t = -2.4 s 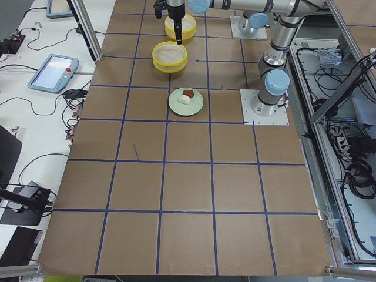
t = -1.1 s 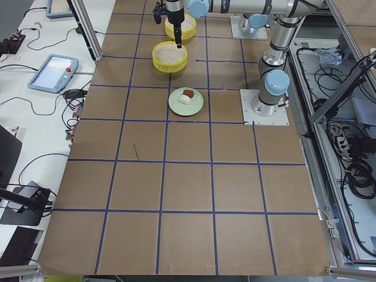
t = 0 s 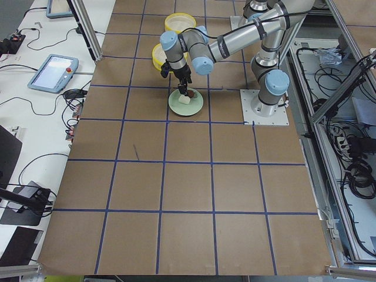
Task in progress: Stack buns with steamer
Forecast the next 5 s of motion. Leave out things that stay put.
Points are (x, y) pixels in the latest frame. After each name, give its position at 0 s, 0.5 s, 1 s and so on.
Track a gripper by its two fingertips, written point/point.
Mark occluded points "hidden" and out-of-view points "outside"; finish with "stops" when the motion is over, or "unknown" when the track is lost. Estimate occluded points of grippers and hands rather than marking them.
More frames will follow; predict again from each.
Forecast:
white bun: (184, 100) (184, 100) (183, 100) (182, 96) (174, 71) (169, 62) (166, 59) (164, 57) stops
robot's left gripper: (186, 99)/(191, 87) (179, 106)/(189, 96) (181, 105)/(188, 98) (182, 99)/(183, 98) (177, 75)/(177, 74) (168, 54)/(168, 53) (165, 58)/(167, 47) (166, 58)/(168, 46) (166, 59)/(168, 46) (173, 76)/(177, 64) (183, 94)/(189, 84)

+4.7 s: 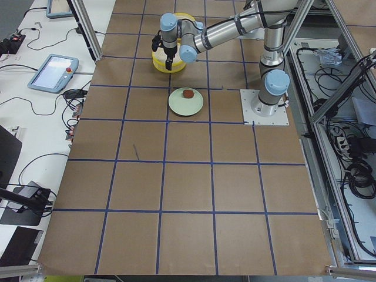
brown bun: (189, 93) (189, 93) (188, 93) (187, 94) (185, 94) (179, 80) (178, 64) (177, 54) (176, 50) stops
robot's left gripper: (178, 85)/(183, 75) (186, 97)/(191, 87) (187, 97)/(190, 92) (187, 95)/(188, 94) (186, 94)/(187, 93) (181, 83)/(181, 82) (178, 59)/(179, 58) (175, 52)/(175, 51) (177, 50)/(177, 49) stops
robot's right gripper: outside outside outside (176, 1)/outside (176, 2)/outside (174, 3)/outside (174, 9)/(174, 2) (178, 15)/(177, 8) (178, 17)/(177, 10) (178, 16)/(178, 14) (178, 15)/(178, 14)

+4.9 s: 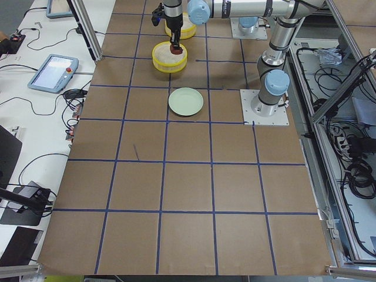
yellow steamer basket: (180, 26) (178, 26) (176, 25) (175, 27) (176, 35) (176, 42) (176, 46) (174, 46) (172, 47) stops
robot's right gripper: (178, 15)/(178, 14) (177, 13)/(176, 12) (174, 10)/(174, 9) (172, 16)/(172, 15) (175, 25)/(175, 24) (177, 32)/(177, 31) (176, 34)/(176, 33) (174, 34)/(174, 33) (171, 34)/(171, 34) stops

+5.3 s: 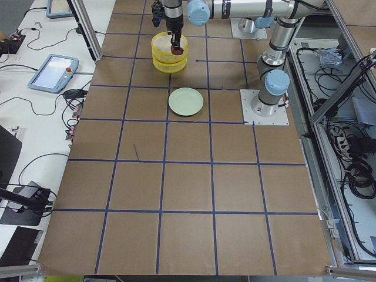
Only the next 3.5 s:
brown bun: (177, 50) (173, 46) (170, 42) (167, 39) (166, 43) (164, 47) stops
robot's left gripper: (178, 50)/(178, 50) (178, 50)/(178, 50) (176, 47)/(176, 47) (168, 38)/(168, 38) (166, 39)/(166, 33) (166, 41)/(166, 27) (168, 45)/(169, 32) (169, 46)/(170, 34)
robot's right gripper: (169, 35)/(169, 34) (170, 35)/(170, 34) (169, 36)/(169, 31) (164, 25)/(165, 19) (165, 6)/outside outside outside outside

